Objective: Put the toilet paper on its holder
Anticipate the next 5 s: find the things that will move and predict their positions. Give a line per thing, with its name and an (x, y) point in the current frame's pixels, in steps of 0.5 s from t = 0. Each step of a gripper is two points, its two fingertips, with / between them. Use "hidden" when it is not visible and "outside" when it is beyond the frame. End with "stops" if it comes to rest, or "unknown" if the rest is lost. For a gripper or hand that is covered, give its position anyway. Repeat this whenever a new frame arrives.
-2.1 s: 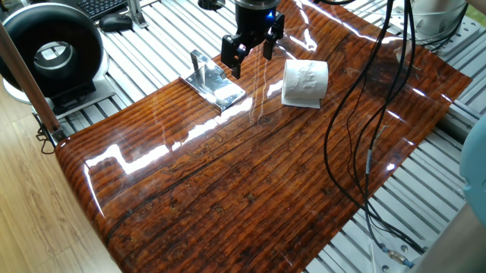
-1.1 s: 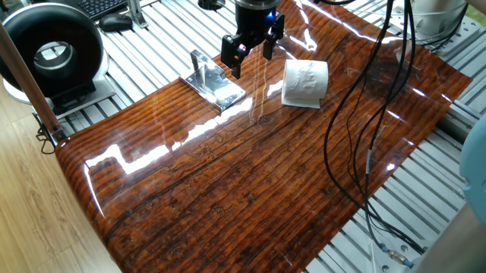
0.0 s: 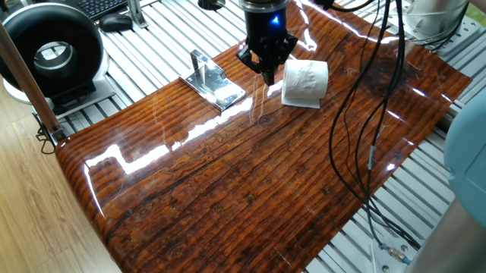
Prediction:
gripper: (269, 82)/(269, 82) (272, 80)/(272, 80) (268, 75)/(270, 74) (272, 72)/(276, 68) (280, 74)/(283, 71) (283, 77)/(286, 74) (283, 80)/(286, 77) (283, 81)/(285, 78) (282, 83)/(284, 80) stops

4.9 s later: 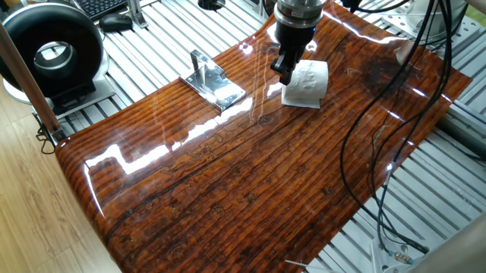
gripper: (280, 85)/(285, 79) (278, 82)/(281, 77) (284, 79)/(287, 76) (284, 84)/(290, 73) (297, 78)/(300, 64) (310, 69)/(309, 54) (314, 68)/(311, 48) (312, 67)/(310, 56) (308, 57)/(308, 57) (310, 54)/(311, 50) (321, 58)/(319, 42)

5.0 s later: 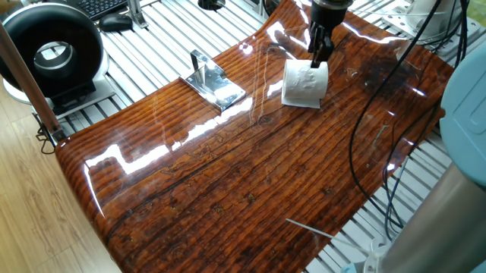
gripper: (310, 55)/(312, 49) (321, 58)/(319, 42) (315, 66)/(312, 50) (315, 69)/(310, 50) (314, 70)/(309, 52) (313, 72)/(309, 54) (313, 73)/(309, 56) (315, 74)/(311, 57) (308, 70)/(308, 70) (309, 67)/(309, 67) (308, 63)/(308, 63)

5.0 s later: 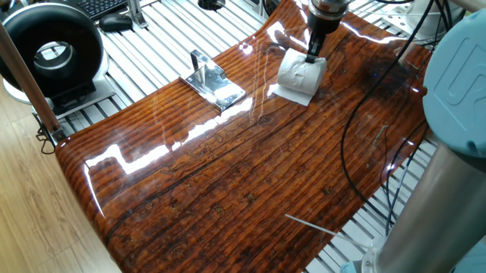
gripper: (308, 62)/(308, 61) (309, 60)/(309, 60) (308, 60)/(308, 60) (304, 64)/(304, 63) (309, 67)/(313, 57) (313, 66)/(317, 52) (316, 66)/(320, 51) (320, 63)/(324, 47) (321, 59)/(325, 43) (319, 60)/(323, 40) (311, 64)/(314, 43)

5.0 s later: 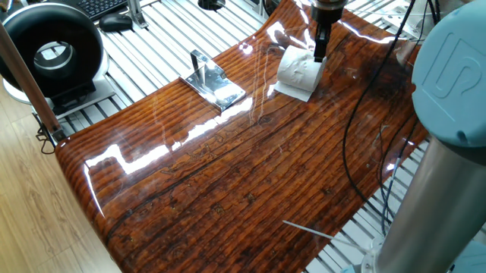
white toilet paper roll: (301, 71) (301, 71) (301, 71) (301, 71) (301, 71) (296, 73) (290, 79) (290, 79) (290, 79) (290, 79) (289, 84)
gripper: (308, 65)/(311, 44) (306, 66)/(310, 45) (305, 68)/(309, 47) (303, 69)/(308, 51) (301, 70)/(306, 55) (299, 66)/(303, 60) (297, 62)/(297, 62) (295, 62)/(302, 54) (299, 69)/(310, 52) (299, 68)/(309, 51) (290, 72)/(302, 54)

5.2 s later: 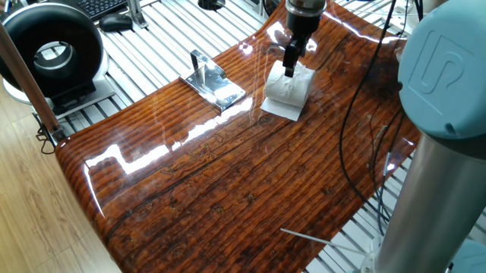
white toilet paper roll: (289, 86) (289, 86) (289, 85) (287, 86) (286, 88) (285, 88) (283, 86) (279, 80) (273, 78) stops
gripper: (288, 75)/(298, 57) (286, 83)/(296, 65) (285, 88)/(292, 74) (289, 82)/(291, 78) (288, 75)/(288, 75) (289, 71)/(289, 70) (291, 65)/(291, 65) (287, 63)/(287, 63) (281, 66)/(281, 66) (275, 70)/(276, 70) (271, 73)/(272, 72)

